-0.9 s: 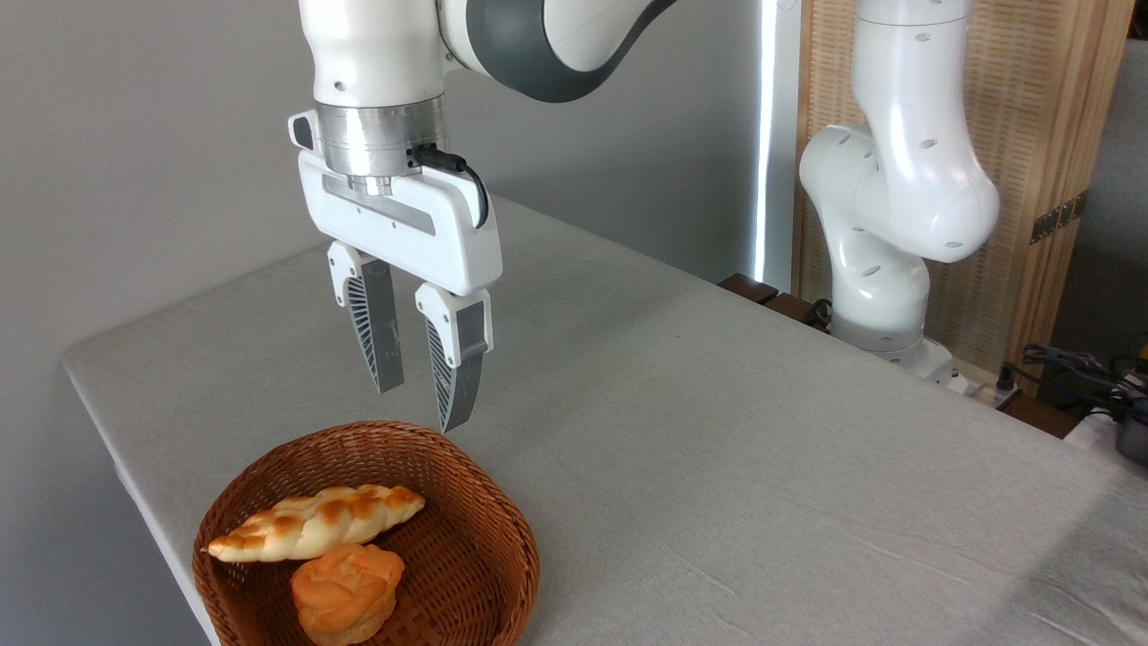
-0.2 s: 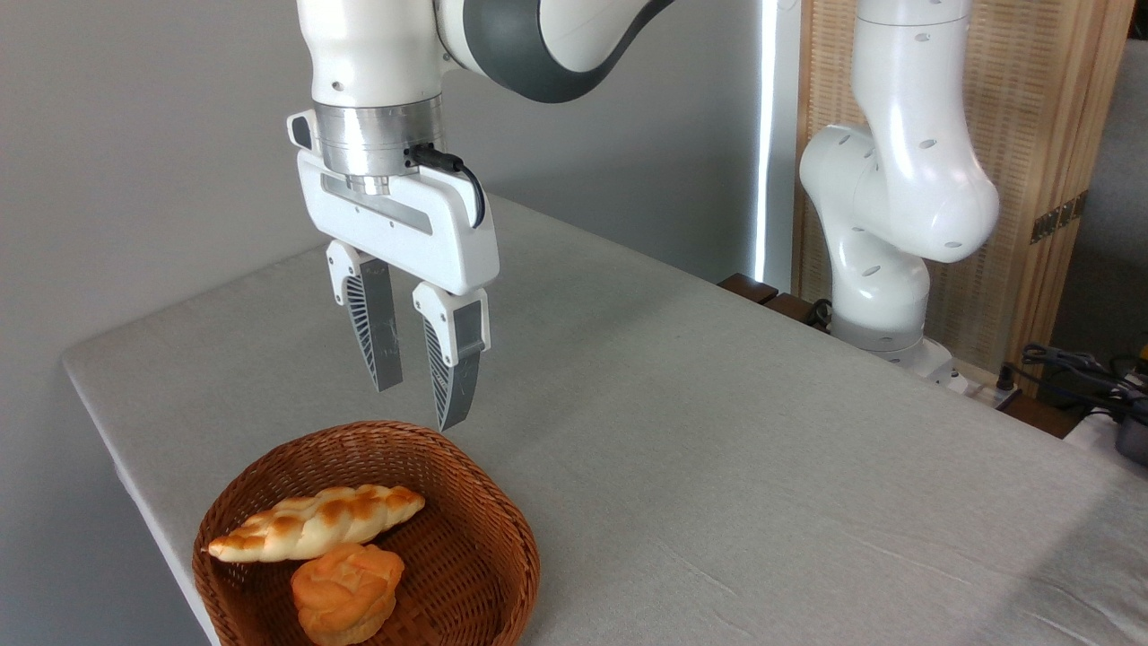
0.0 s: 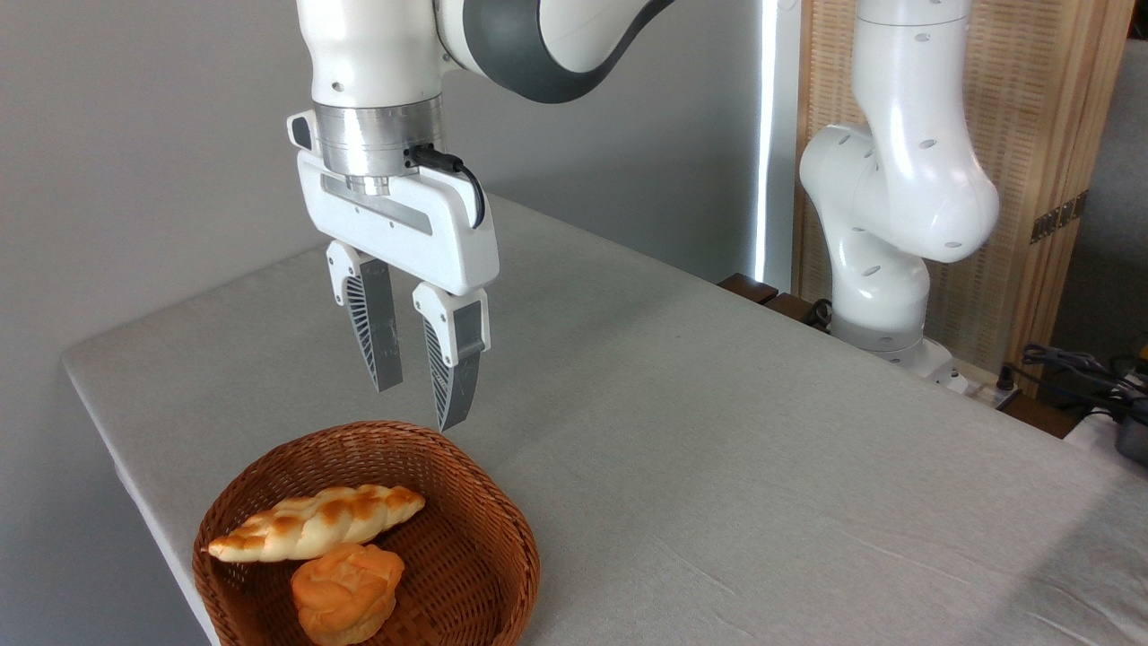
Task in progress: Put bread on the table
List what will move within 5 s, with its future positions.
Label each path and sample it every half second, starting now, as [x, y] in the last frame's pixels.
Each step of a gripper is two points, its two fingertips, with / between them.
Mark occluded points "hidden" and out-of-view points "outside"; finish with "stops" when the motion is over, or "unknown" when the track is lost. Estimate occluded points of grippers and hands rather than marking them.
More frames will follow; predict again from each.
long braided bread: [318, 522] [318, 522] [318, 522] [318, 522] [318, 522] [318, 522] [313, 511] stops
robot gripper: [389, 386]/[452, 425] [389, 386]/[452, 425] [388, 386]/[452, 425] [387, 386]/[452, 425] [336, 412]/[398, 458] [331, 465]/[390, 514] [334, 480]/[388, 529] [331, 481]/[380, 526] [331, 482]/[373, 522] [333, 483]/[367, 518] [334, 483]/[364, 515]

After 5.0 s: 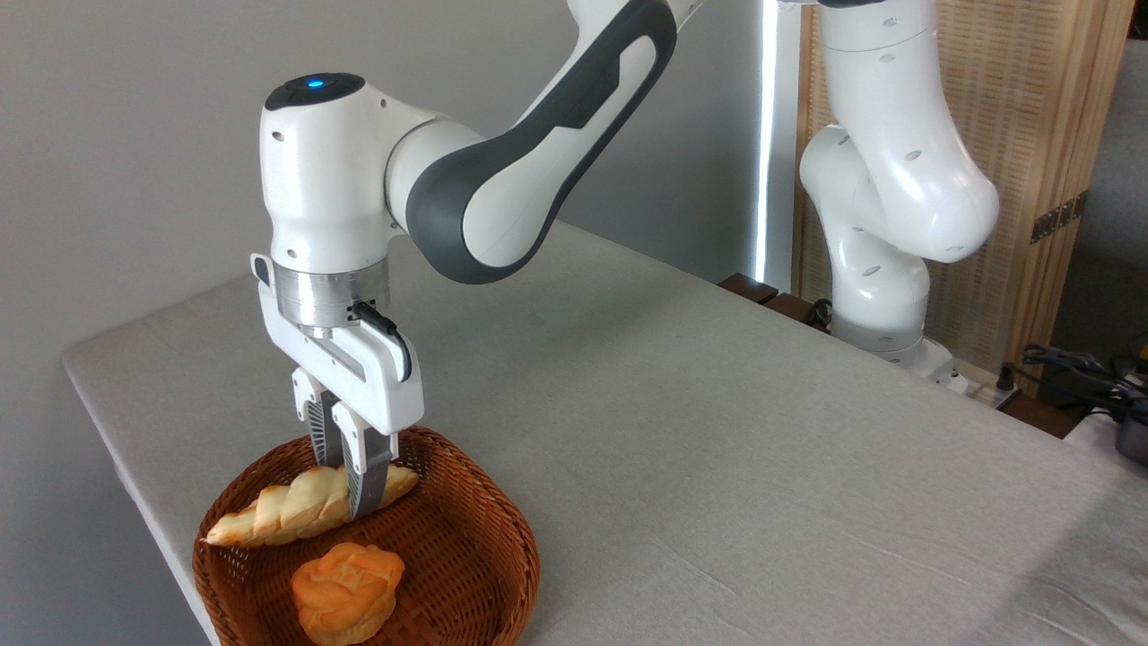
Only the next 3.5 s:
long braided bread: [312, 506] [296, 497] [325, 380] [405, 379] [486, 378] [558, 371] [570, 407] [570, 407]
robot gripper: [334, 483]/[364, 515] [318, 463]/[346, 495] [344, 343]/[377, 377] [400, 342]/[431, 372] [456, 341]/[486, 368] [488, 339]/[518, 362] [415, 352]/[454, 385] [373, 377]/[434, 424]

